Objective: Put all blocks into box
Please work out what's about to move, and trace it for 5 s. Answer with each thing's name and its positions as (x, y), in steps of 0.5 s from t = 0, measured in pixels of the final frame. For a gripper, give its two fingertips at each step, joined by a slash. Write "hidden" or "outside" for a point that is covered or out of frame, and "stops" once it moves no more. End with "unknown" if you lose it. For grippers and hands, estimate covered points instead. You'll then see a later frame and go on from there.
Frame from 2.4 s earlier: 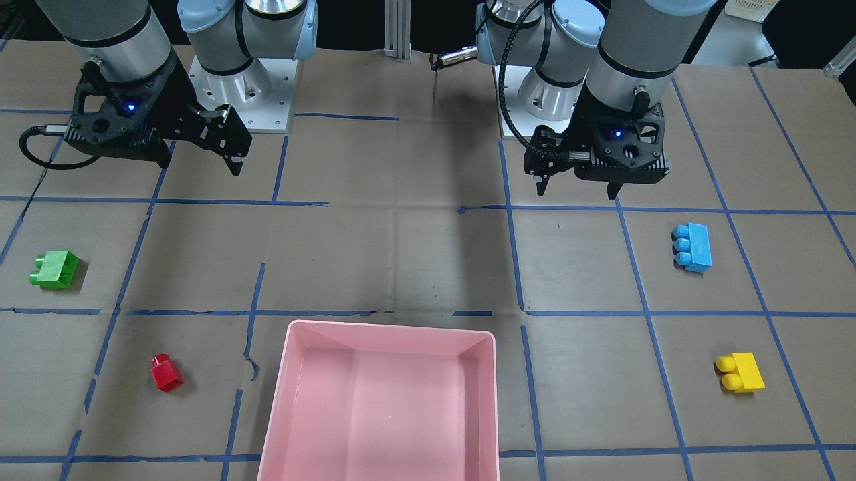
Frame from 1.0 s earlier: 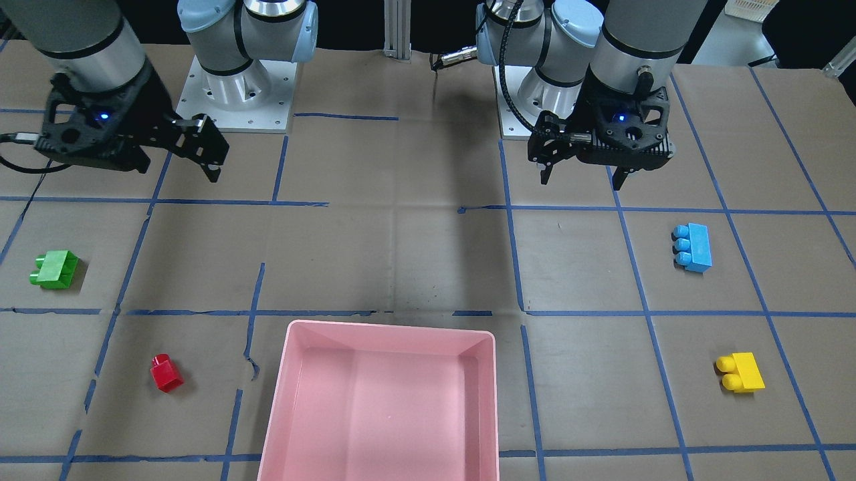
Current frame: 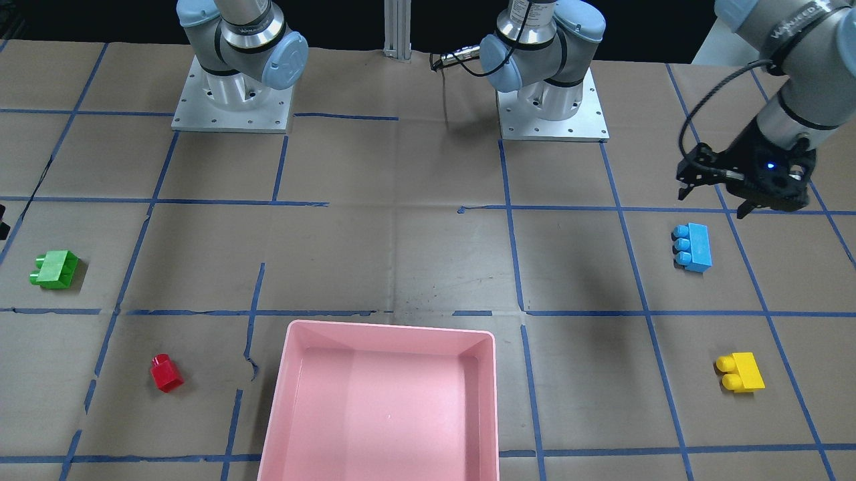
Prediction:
blue block: (691, 247) (691, 247) (691, 247) (691, 247) (691, 247) (691, 248) (691, 249) (696, 251) (674, 270) (628, 298) (547, 335)
green block: (55, 270) (55, 270) (55, 270) (55, 270) (55, 270) (49, 271) (41, 272) (20, 271) (12, 269) (31, 269) (57, 271)
robot's left gripper: (734, 216)/(680, 199) (765, 244)/(716, 226) (738, 261)/(695, 245) (719, 259)/(677, 244) (716, 259)/(674, 248) (711, 259)/(671, 250) (702, 259)/(674, 253) (705, 259)/(678, 254) (702, 275)/(670, 269) (633, 310)/(597, 301) (496, 358)/(457, 343)
robot's right gripper: (8, 234)/outside (21, 258)/outside (51, 271)/outside (69, 277)/(21, 274) (74, 271)/(26, 269) (75, 269)/(36, 267) (68, 270)/(35, 268) (34, 267)/outside (22, 257)/outside (69, 263)/(25, 258) (120, 268)/(75, 263)

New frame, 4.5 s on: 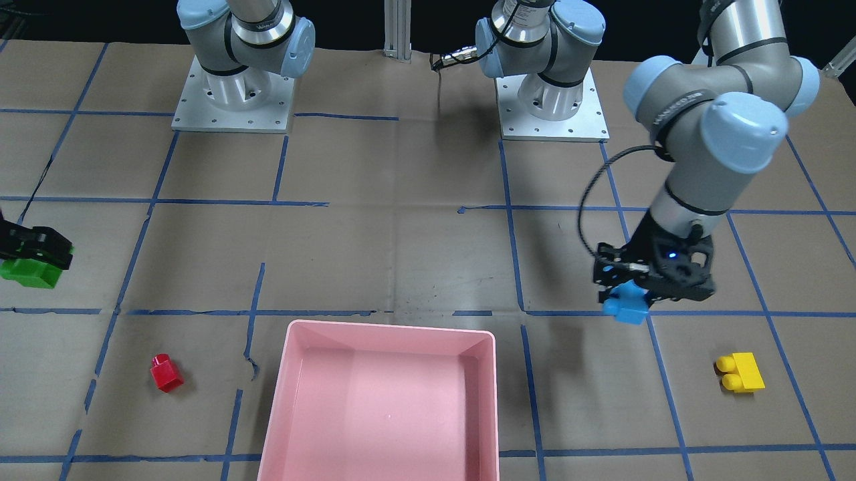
blue block: (625, 301) (541, 337) (457, 374) (402, 403) (408, 414) stops
green block: (32, 269) (59, 272) (87, 275) (109, 282) (120, 301) (198, 339) (289, 380) (318, 394) (347, 408) (358, 414) (358, 414)
robot's left gripper: (624, 313)/(587, 304) (489, 361)/(450, 346) (428, 397)/(389, 381) (422, 410)/(378, 391) (459, 395)/(402, 370) (602, 358)/(543, 340) (719, 332)/(666, 329) (755, 335)/(710, 339) (767, 352)/(723, 357) (765, 363)/(721, 367) (760, 368)/(717, 371)
robot's right gripper: (74, 264)/(29, 259) (122, 269)/(77, 264) (139, 271)/(96, 267) (141, 273)/(98, 269) (148, 291)/(106, 287) (225, 329)/(182, 325) (325, 378)/(284, 375) (382, 396)/(330, 392) (379, 384)/(319, 378) (303, 360)/(234, 352) (195, 355)/(121, 367)

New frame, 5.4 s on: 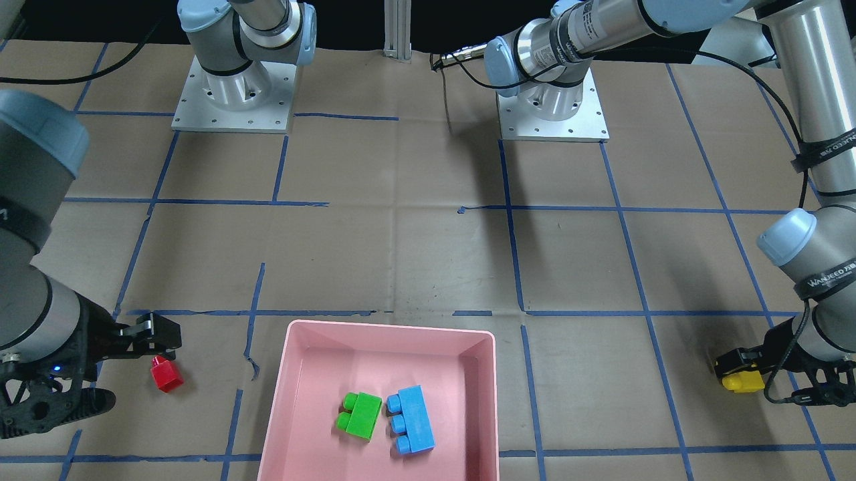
yellow block: (741, 374) (715, 380) (688, 386) (627, 391) (491, 392) (425, 408) (402, 431) (379, 454) stops
red block: (166, 373) (166, 373) (166, 373) (166, 373) (166, 373) (161, 376) (152, 381) (144, 386) (198, 392) (256, 398) (315, 404)
robot's left gripper: (753, 370)/(718, 373) (749, 371)/(721, 373) (740, 379)/(709, 382) (628, 383)/(596, 391) (475, 385)/(439, 394) (416, 391)/(379, 399) (426, 395)/(381, 404) (520, 404)/(463, 413) (653, 347)/(588, 348) (641, 227)/(576, 223) (623, 176)/(560, 169)
robot's right gripper: (162, 354)/(92, 378) (171, 357)/(112, 386) (191, 352)/(138, 379) (186, 353)/(139, 376) (180, 356)/(140, 374) (175, 360)/(149, 372) (171, 362)/(151, 371) (155, 370)/(134, 380) (141, 375)/(116, 380) (256, 380)/(231, 379) (338, 390)/(316, 388)

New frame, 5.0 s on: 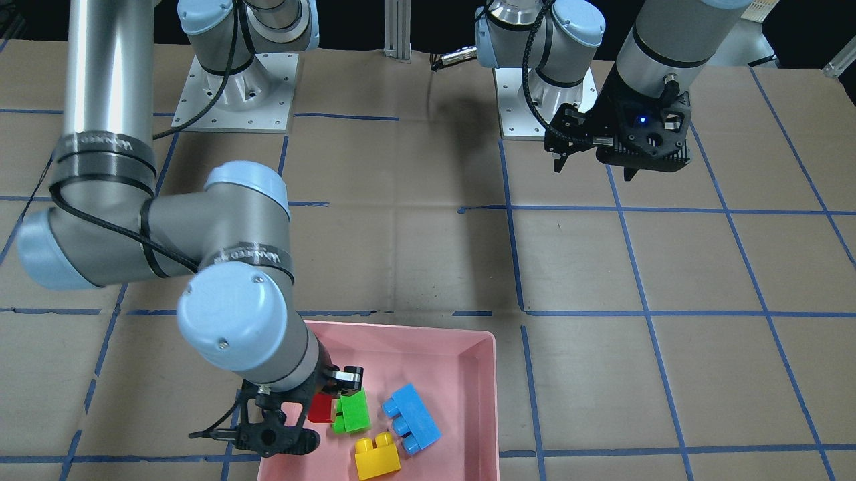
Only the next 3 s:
red block: (320, 405) (313, 410) (307, 415) (301, 419) stops
robot's right gripper: (340, 391)/(317, 389) (354, 394)/(303, 390) (345, 388)/(283, 383) (273, 328)/(203, 323) (245, 225)/(176, 220) (235, 190)/(165, 185) (233, 187)/(163, 182)

